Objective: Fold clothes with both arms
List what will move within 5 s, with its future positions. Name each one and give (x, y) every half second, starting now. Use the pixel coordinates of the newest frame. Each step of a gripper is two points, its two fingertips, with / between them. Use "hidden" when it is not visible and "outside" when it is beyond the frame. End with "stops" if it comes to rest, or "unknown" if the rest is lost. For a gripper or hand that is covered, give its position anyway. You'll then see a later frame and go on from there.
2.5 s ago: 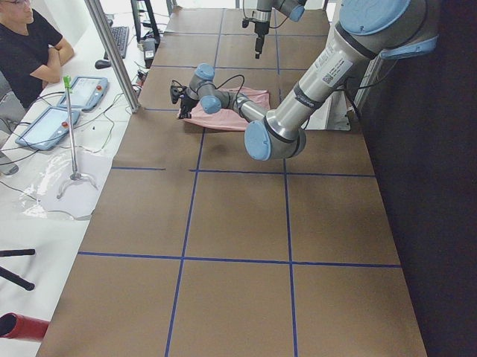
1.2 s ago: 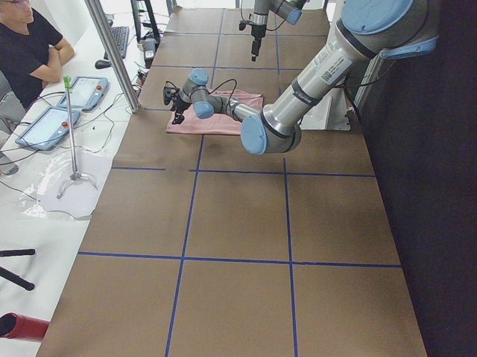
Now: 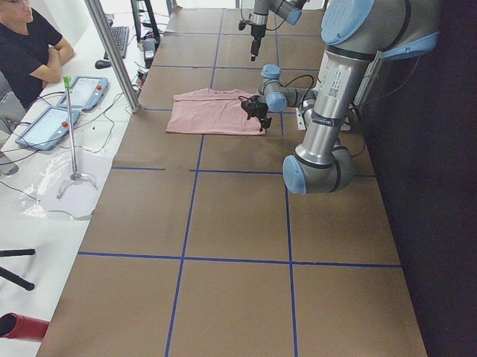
robot's left gripper: (259, 131)/(248, 120) (270, 136)/(258, 126) (270, 136)/(260, 127) (264, 133)/(261, 131) (260, 128)/(260, 128) stops
robot's right gripper: (253, 62)/(256, 57) (253, 62)/(256, 58) (253, 62)/(256, 58) (253, 62)/(256, 57) (253, 63)/(256, 58) (250, 76)/(255, 71) (249, 92)/(256, 86) (251, 100)/(258, 92) (251, 100)/(258, 93) (252, 100)/(256, 95) (254, 98)/(254, 98)

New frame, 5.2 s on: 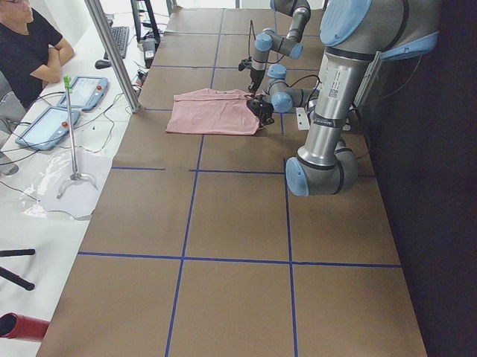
pink cloth: (214, 113) (220, 112) (225, 112) (228, 112) (228, 112) (227, 112) (222, 112) (217, 112) (211, 110) (206, 108) (202, 106)
robot's left gripper: (260, 127)/(260, 127) (260, 127)/(260, 127) (269, 121)/(269, 121) (280, 117)/(280, 117) (279, 111)/(279, 111) (260, 111)/(260, 111) (249, 114)/(249, 114) (210, 115)/(210, 114) (178, 132)/(174, 121) (178, 134)/(174, 118) (163, 145)/(163, 127)
robot's right gripper: (253, 98)/(253, 98) (252, 96)/(253, 95) (256, 92)/(256, 92) (269, 87)/(269, 87) (265, 85)/(265, 84) (250, 83)/(251, 83) (240, 84)/(241, 84) (206, 90)/(207, 89) (183, 85)/(187, 82) (172, 72)/(181, 66) (176, 43)/(181, 36)

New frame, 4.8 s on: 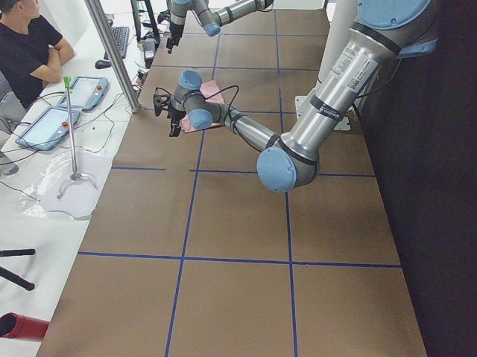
robot's left gripper: (171, 136)/(169, 119) (147, 173)/(154, 154) (142, 216)/(156, 196) (158, 241)/(173, 219) (175, 261)/(189, 237) (187, 262)/(199, 237) (198, 263)/(208, 238) (198, 263)/(208, 237) (198, 263)/(208, 238) (199, 262)/(206, 236) (199, 260)/(205, 234)
robot's right gripper: (171, 54)/(177, 47) (192, 22)/(194, 16) (218, 10)/(217, 5) (233, 7)/(232, 2) (238, 7)/(236, 2) (240, 8)/(239, 3) (240, 8)/(239, 3) (238, 8)/(238, 2) (238, 7)/(238, 2) (238, 5)/outside (237, 3)/outside

